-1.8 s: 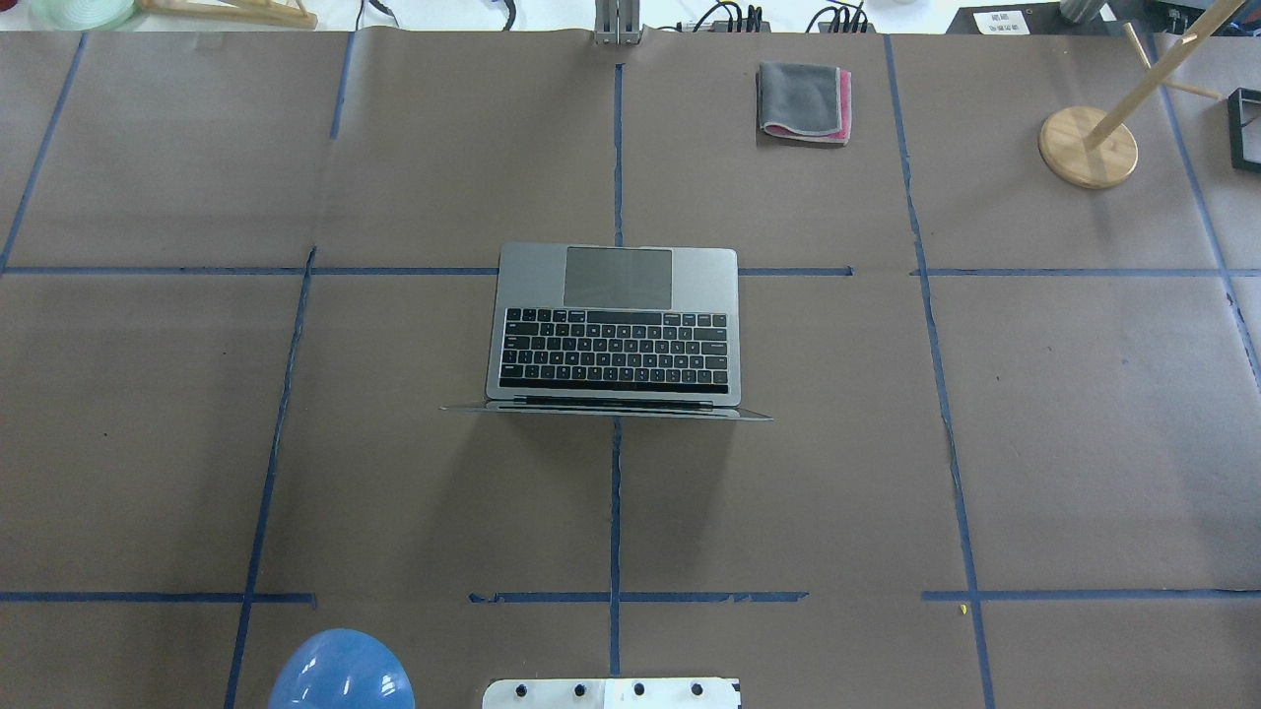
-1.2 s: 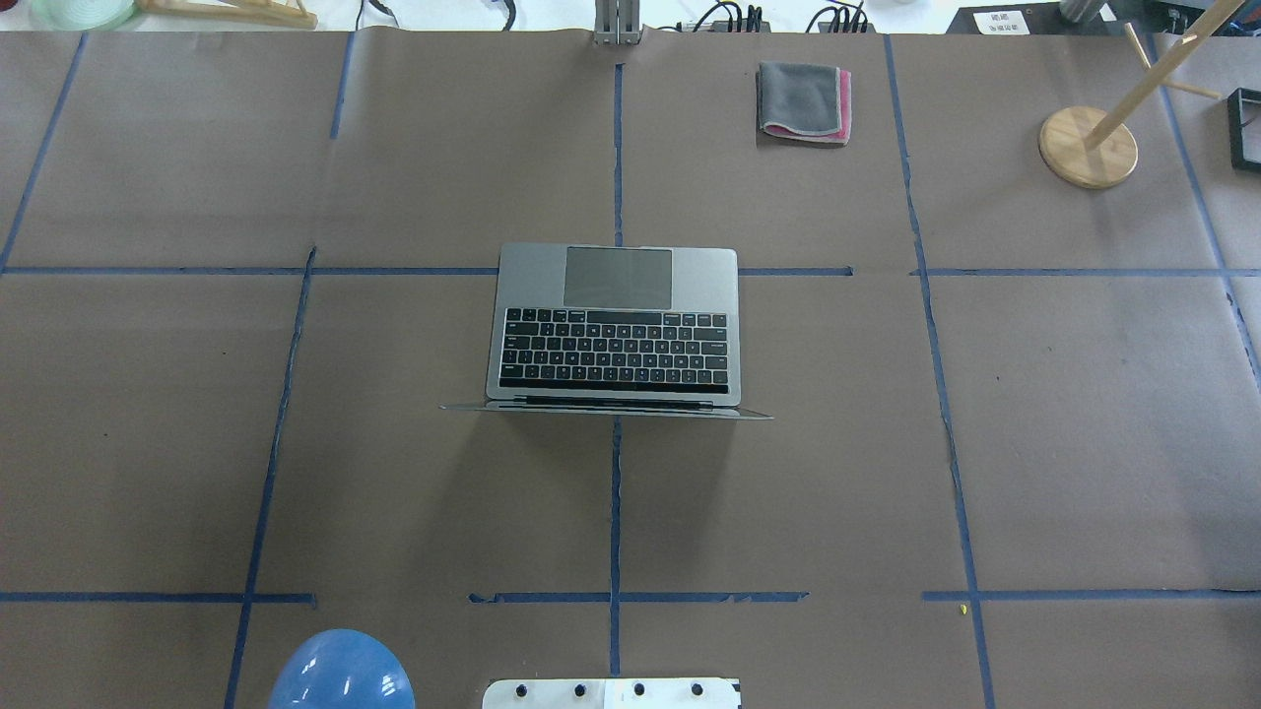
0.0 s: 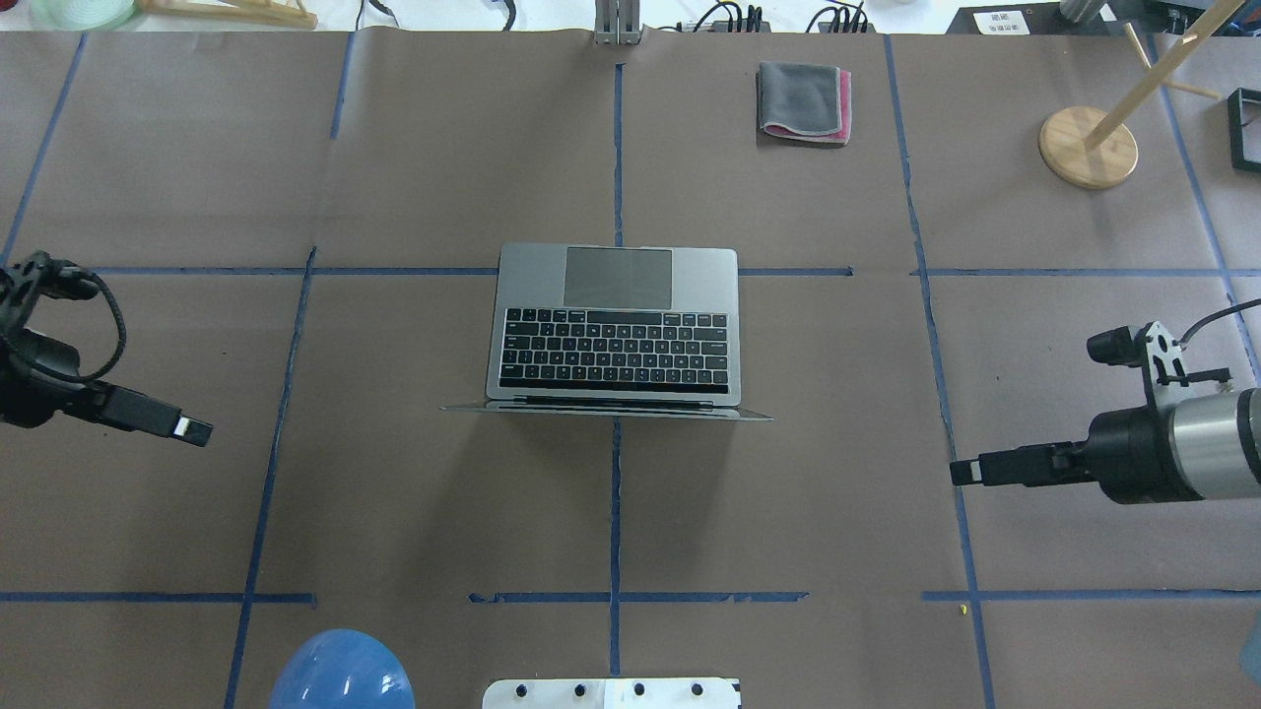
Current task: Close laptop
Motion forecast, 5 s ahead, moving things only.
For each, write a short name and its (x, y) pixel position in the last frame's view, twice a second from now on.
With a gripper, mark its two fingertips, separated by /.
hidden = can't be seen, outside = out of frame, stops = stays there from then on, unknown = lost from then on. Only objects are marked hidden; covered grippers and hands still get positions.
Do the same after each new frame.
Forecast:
robot's left gripper: (162, 424)/(208, 435) (314, 469)/(365, 477) (406, 506)/(455, 514) (466, 508)/(481, 509) (491, 484)/(491, 484) (488, 421)/(488, 421) (488, 401)/(489, 401) (486, 395)/(487, 395) (495, 363)/(495, 363) (499, 322)/(499, 322) (505, 307)/(505, 307)
robot's right gripper: (952, 474)/(1006, 471) (858, 529)/(912, 526) (768, 521)/(810, 523) (708, 499)/(712, 500) (707, 496)/(707, 496) (711, 485)/(711, 485) (710, 446)/(710, 446) (704, 377)/(704, 377) (711, 339)/(711, 339) (712, 319)/(712, 319) (716, 306)/(716, 306)

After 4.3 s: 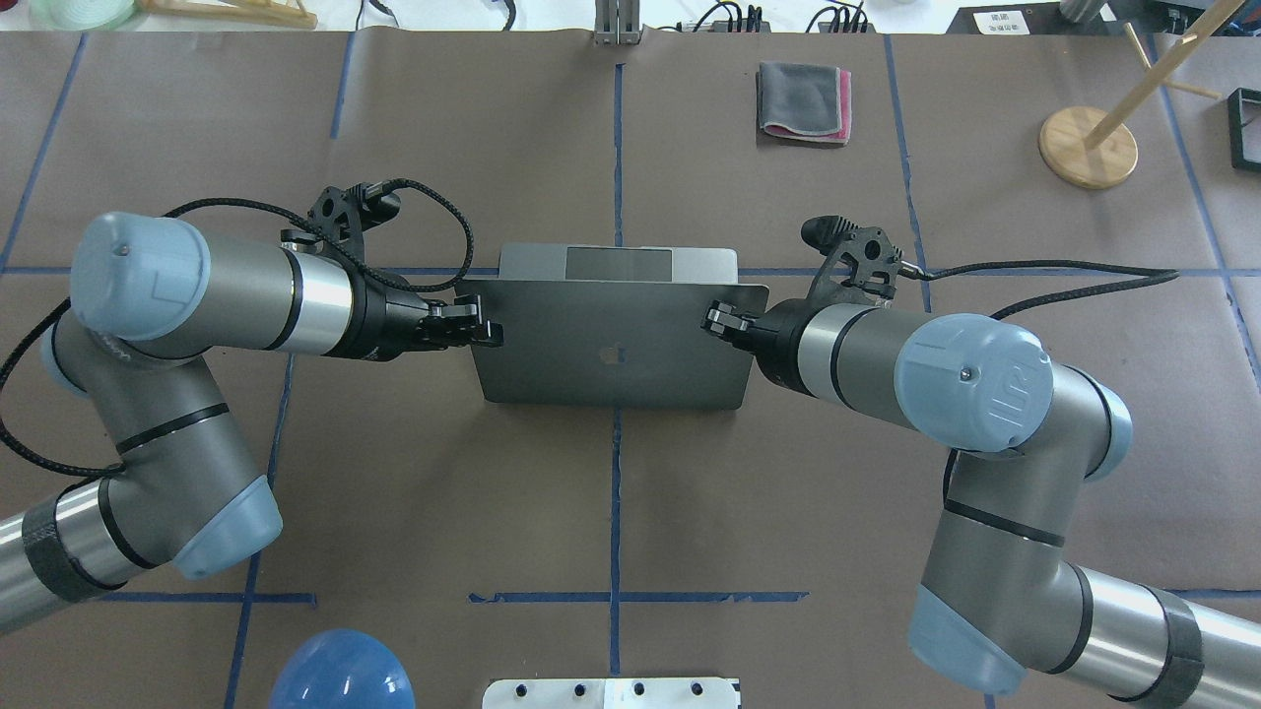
robot's left gripper: (498, 335)/(499, 335) (503, 311)/(504, 311) (507, 306)/(507, 306) (497, 311)/(515, 307) (416, 308)/(479, 293) (266, 301)/(345, 305) outside/(66, 297) outside outside outside outside
robot's right gripper: (716, 327)/(716, 327) (712, 308)/(712, 308) (714, 308)/(714, 308) (709, 309)/(728, 316) (736, 302)/(803, 320) (852, 298)/(929, 298) (1051, 285)/(1126, 269) (1259, 312)/outside outside outside outside

